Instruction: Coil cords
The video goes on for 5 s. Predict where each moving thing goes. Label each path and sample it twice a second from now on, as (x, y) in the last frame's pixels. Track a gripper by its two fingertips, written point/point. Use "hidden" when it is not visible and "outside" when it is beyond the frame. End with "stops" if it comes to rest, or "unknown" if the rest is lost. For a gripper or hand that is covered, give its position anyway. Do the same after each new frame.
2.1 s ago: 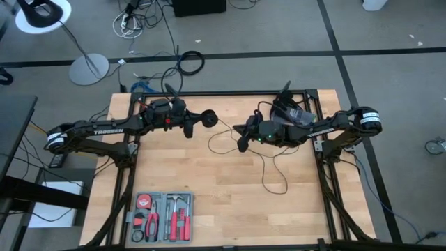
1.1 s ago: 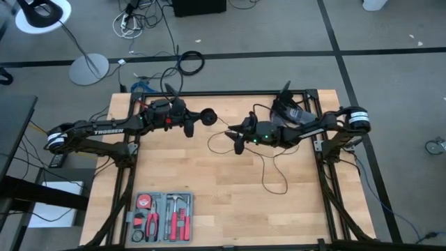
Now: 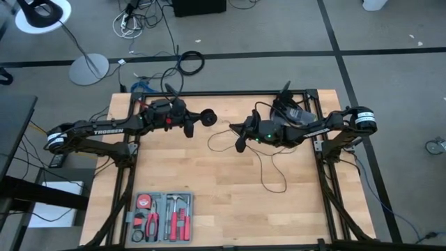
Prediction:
black wire spool: (209, 118) (210, 120) (209, 119) (209, 123) (211, 117) (208, 121) (206, 126) (208, 128) (208, 125) (209, 121) (209, 120)
thin black wire: (256, 154) (253, 151) (249, 149) (244, 147) stops
robot's left gripper: (203, 116)/(203, 116) (203, 115)/(203, 115) (204, 118)/(204, 118) (204, 122)/(204, 122) (205, 113)/(205, 113) (202, 118)/(202, 118) (202, 125)/(202, 125) (203, 125)/(203, 125) (203, 122)/(203, 122) (205, 118)/(205, 118) (204, 117)/(204, 117)
robot's right gripper: (230, 125)/(230, 125) (230, 124)/(230, 124) (210, 124)/(210, 124) (222, 114)/(222, 114) (215, 130)/(215, 130) (200, 129)/(200, 129) (208, 118)/(208, 118) (219, 128)/(220, 127) (222, 140)/(223, 139) (225, 136)/(225, 135) (226, 136)/(226, 136)

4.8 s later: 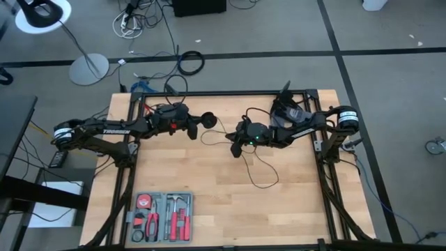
black wire spool: (209, 120) (209, 121) (208, 122) (207, 125) stops
thin black wire: (244, 151) (240, 149) (238, 147) (237, 146) (236, 145) (237, 145) (238, 145) (239, 144) (239, 140) stops
robot's left gripper: (204, 118)/(204, 118) (206, 118)/(206, 118) (202, 122)/(202, 122) (201, 125)/(201, 125) stops
robot's right gripper: (226, 136)/(226, 136) (220, 137)/(220, 137) (201, 134)/(201, 134) (203, 128)/(203, 128) (198, 128)/(198, 128) (209, 120)/(209, 120) (222, 130)/(224, 127) (226, 130)/(228, 126) (232, 123)/(234, 119) (233, 123)/(233, 122) (232, 124)/(232, 123)

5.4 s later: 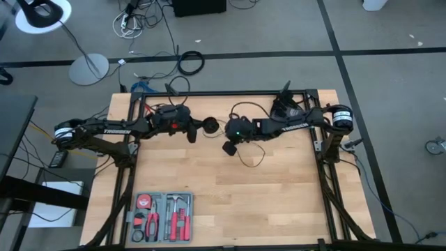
black wire spool: (210, 125) (209, 124) (206, 124) (203, 129) (199, 131) (199, 129) (201, 129) (202, 128) (204, 127) (203, 126) (200, 127)
thin black wire: (238, 141) (229, 143) (220, 144) (220, 142) (218, 146) (219, 147) (219, 148) (219, 148) (219, 148) (218, 146) (215, 143)
robot's left gripper: (206, 123)/(206, 123) (205, 119)/(205, 119) (200, 122)/(200, 122) (199, 127)/(199, 127) (196, 129)/(196, 129) (195, 126)/(195, 126) (197, 127)/(197, 127) (198, 126)/(198, 126) (201, 126)/(201, 126) (199, 124)/(199, 124) (197, 125)/(197, 125)
robot's right gripper: (226, 136)/(226, 136) (210, 139)/(210, 139) (200, 128)/(200, 128) (210, 117)/(210, 117) (220, 128)/(221, 127) (208, 145)/(208, 143) (207, 149)/(208, 144) (208, 146)/(209, 140) (209, 144)/(209, 144) (202, 142)/(202, 142) (199, 132)/(199, 132)

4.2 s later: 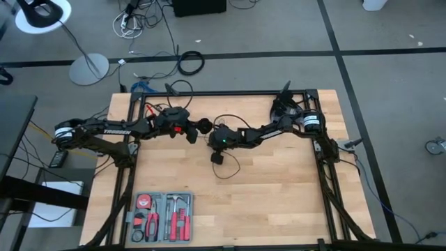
black wire spool: (205, 126) (202, 127) (199, 127) (205, 132) (206, 130) (208, 128) (209, 123) (208, 120) stops
robot's left gripper: (200, 124)/(200, 124) (199, 125)/(199, 125) (195, 125)/(195, 125) (201, 130)/(201, 130) (202, 128)/(202, 128) (205, 125)/(205, 125) (205, 121)/(205, 121) (203, 117)/(203, 117) stops
robot's right gripper: (208, 145)/(208, 145) (197, 140)/(197, 140) (200, 129)/(200, 129) (215, 130)/(215, 128) (215, 142)/(216, 138) (215, 139)/(217, 136) (225, 140)/(227, 137) (233, 152)/(234, 150) (230, 153)/(230, 152) (228, 151)/(228, 151) (221, 150)/(221, 150)

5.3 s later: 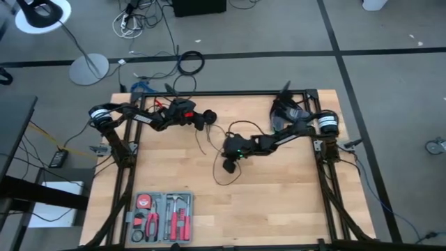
black wire spool: (209, 117) (209, 118) (209, 118) (210, 117) (210, 118) (209, 117) (211, 119) (213, 120) (214, 119) (217, 121) (222, 131)
thin black wire: (220, 152) (225, 151) (229, 151) (230, 151) (232, 153) (243, 157) (249, 160) (251, 160) (252, 159) (252, 159) (252, 163)
robot's left gripper: (205, 116)/(205, 116) (205, 116)/(205, 116) (205, 116)/(205, 116) (206, 116)/(206, 116) (206, 116)/(206, 116) (205, 116)/(205, 116) (207, 118)/(207, 118) (209, 118)/(209, 118) (210, 118)/(210, 118) (212, 118)/(212, 118) (219, 129)/(219, 129)
robot's right gripper: (222, 155)/(222, 155) (252, 165)/(252, 165) (274, 167)/(274, 167) (223, 144)/(223, 144) (242, 153)/(242, 153) (282, 183)/(282, 183) (269, 151)/(269, 151) (229, 140)/(230, 138) (233, 122)/(233, 121) (239, 129)/(239, 129) (240, 137)/(241, 134)

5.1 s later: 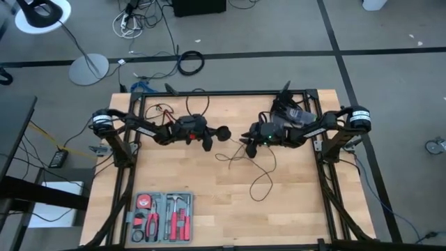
black wire spool: (224, 133) (224, 132) (223, 129) (222, 131) (221, 130) (221, 129) (220, 132) (218, 131) (218, 130) (215, 125) (214, 124)
thin black wire: (252, 164) (252, 164) (252, 163) (248, 161) (244, 159) stops
robot's left gripper: (219, 131)/(219, 131) (219, 130)/(219, 130) (218, 126)/(218, 126) (222, 124)/(222, 124) (217, 127)/(217, 127) (217, 130)/(217, 130) (215, 132)/(215, 132) (212, 130)/(212, 130) (213, 128)/(213, 128) (211, 122)/(211, 122) (209, 123)/(209, 123)
robot's right gripper: (239, 140)/(241, 136) (241, 150)/(244, 144) (240, 146)/(240, 146) (225, 146)/(225, 146) (215, 137)/(215, 137) (220, 125)/(220, 125) (229, 134)/(230, 132) (229, 139)/(231, 136) (225, 142)/(227, 138) (231, 140)/(232, 137) (223, 143)/(225, 139)

